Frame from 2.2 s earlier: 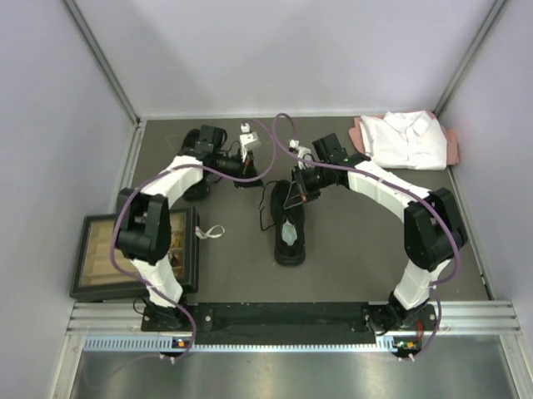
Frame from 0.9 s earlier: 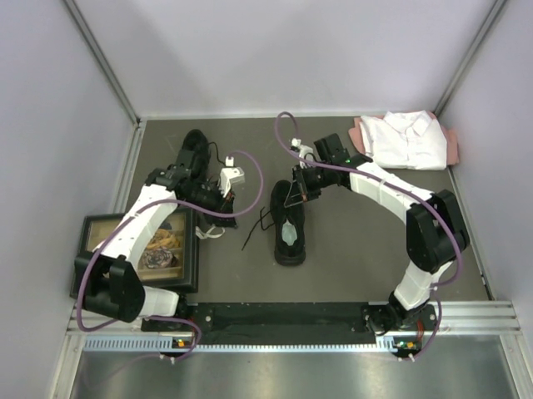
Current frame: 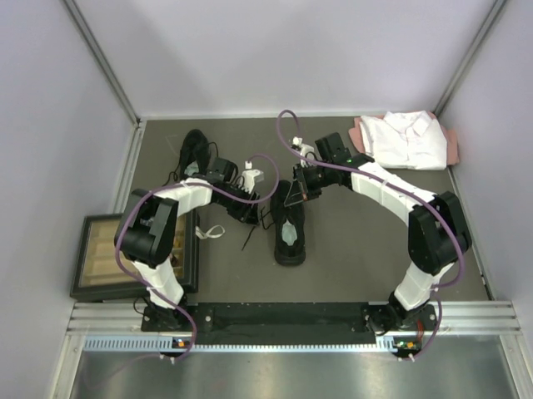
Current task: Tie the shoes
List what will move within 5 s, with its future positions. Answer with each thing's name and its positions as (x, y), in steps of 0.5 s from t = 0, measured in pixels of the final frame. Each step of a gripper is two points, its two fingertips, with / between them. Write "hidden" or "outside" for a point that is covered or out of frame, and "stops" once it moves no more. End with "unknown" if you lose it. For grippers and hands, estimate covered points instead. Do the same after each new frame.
black shoelace: (269, 219) (269, 219) (267, 219) (272, 226) (281, 227) (287, 226) stops
robot's left gripper: (252, 220)/(259, 224) (258, 224)/(259, 225) (253, 221)/(253, 221) (268, 239)/(268, 239) (312, 237)/(312, 237) (319, 221)/(319, 221) (293, 197)/(298, 209) (273, 196)/(278, 205) (280, 207)/(282, 211) (285, 207)/(285, 207) (278, 216)/(278, 216)

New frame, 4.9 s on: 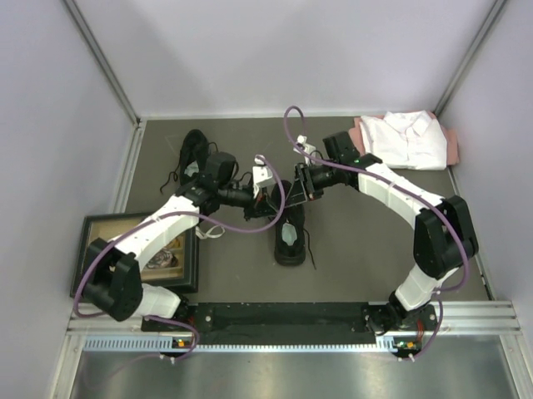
robot's left gripper: (280, 214)/(280, 214) (269, 231)/(269, 231) (267, 227)/(267, 236) (262, 223)/(263, 235) (260, 219)/(264, 230) (262, 214)/(266, 224) (263, 213)/(267, 223) (272, 214)/(275, 227) (288, 210)/(292, 226) (290, 206)/(297, 223) (293, 209)/(299, 222)
robot's right gripper: (284, 205)/(287, 204) (298, 214)/(303, 212) (305, 226)/(311, 223) (304, 228)/(309, 224) (298, 229)/(302, 226) (298, 229)/(302, 226) (303, 227)/(303, 227) (303, 223)/(303, 223) (302, 219)/(302, 219) (301, 217)/(301, 217) (297, 212)/(297, 212)

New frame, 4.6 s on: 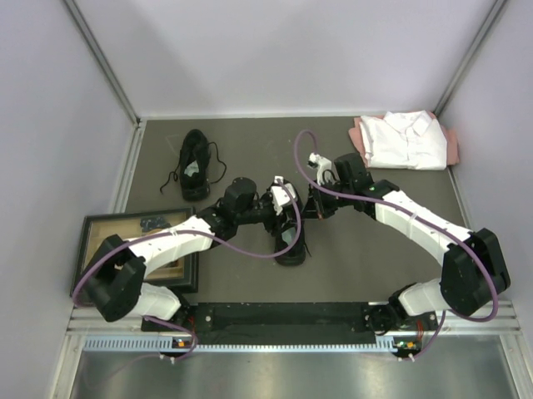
robot's left gripper: (291, 207)/(298, 223) (293, 209)/(298, 222) (294, 212)/(296, 217) (294, 214)/(294, 214) (293, 215)/(293, 215) (294, 215)/(294, 215) (292, 218)/(292, 218) (289, 212)/(292, 217) (286, 208)/(291, 219) (288, 208)/(291, 212) (287, 212)/(287, 213)
robot's right gripper: (300, 216)/(300, 216) (296, 211)/(296, 211) (292, 208)/(292, 208) (293, 207)/(293, 207) (295, 204)/(299, 204) (292, 211)/(295, 211) (290, 213)/(290, 213) (290, 209)/(290, 209) stops

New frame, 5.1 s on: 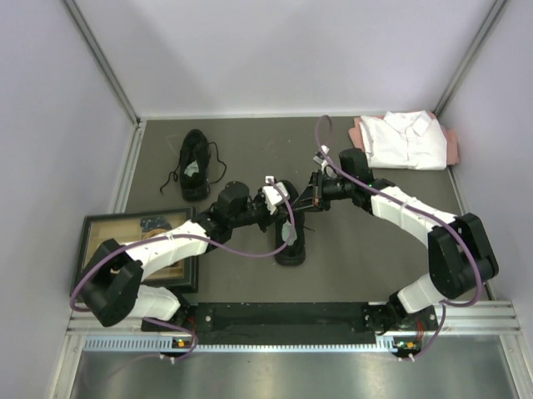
robot's left gripper: (287, 213)/(287, 213) (287, 210)/(287, 210) (289, 208)/(289, 208) (292, 212)/(292, 212) (287, 207)/(291, 223) (268, 189)/(277, 213) (246, 201)/(259, 217) (250, 206)/(261, 223) (264, 211)/(271, 231) (278, 208)/(284, 230) (284, 210)/(289, 227)
robot's right gripper: (290, 207)/(290, 207) (295, 211)/(298, 212) (298, 215)/(304, 215) (298, 210)/(303, 209) (298, 212)/(302, 212) (298, 212)/(302, 211) (283, 210)/(288, 206) (283, 215)/(285, 213) (288, 213)/(288, 213) (291, 220)/(291, 220) (288, 215)/(288, 215)

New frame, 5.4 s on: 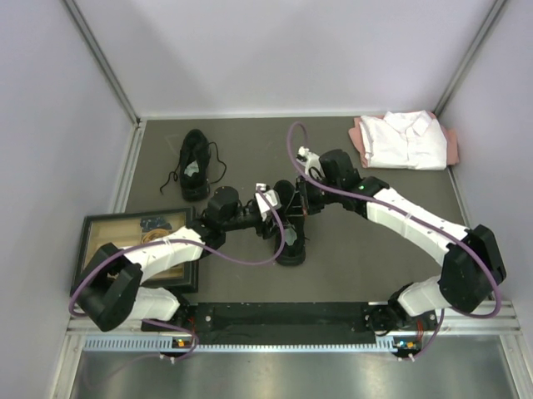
robot's left gripper: (286, 209)/(291, 225) (286, 215)/(287, 217) (286, 215)/(286, 215) (286, 216)/(286, 216) (286, 216)/(286, 216) (286, 216)/(286, 216) (286, 215)/(286, 215) stops
robot's right gripper: (286, 212)/(286, 212) (287, 211)/(287, 211) (288, 209)/(289, 209) (296, 196)/(300, 196) (292, 205)/(296, 205) (291, 208)/(291, 208) (291, 202)/(291, 202) (292, 204)/(292, 204) stops

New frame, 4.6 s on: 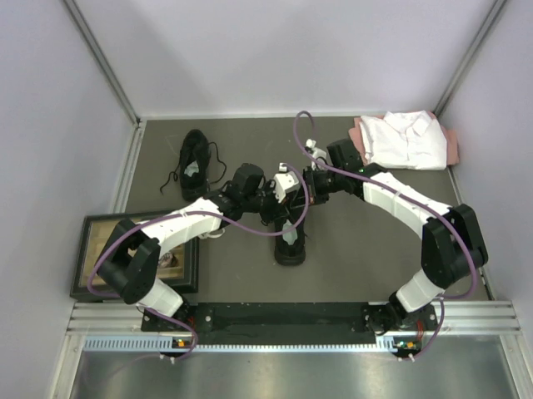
robot's left gripper: (287, 213)/(287, 213) (287, 212)/(287, 212) (288, 209)/(288, 209) (288, 209)/(288, 209) (288, 209)/(288, 209) (288, 209)/(288, 209) (288, 209)/(288, 209) (288, 209)/(288, 209) (284, 206)/(286, 210) (266, 195)/(273, 211) (280, 194)/(286, 203)

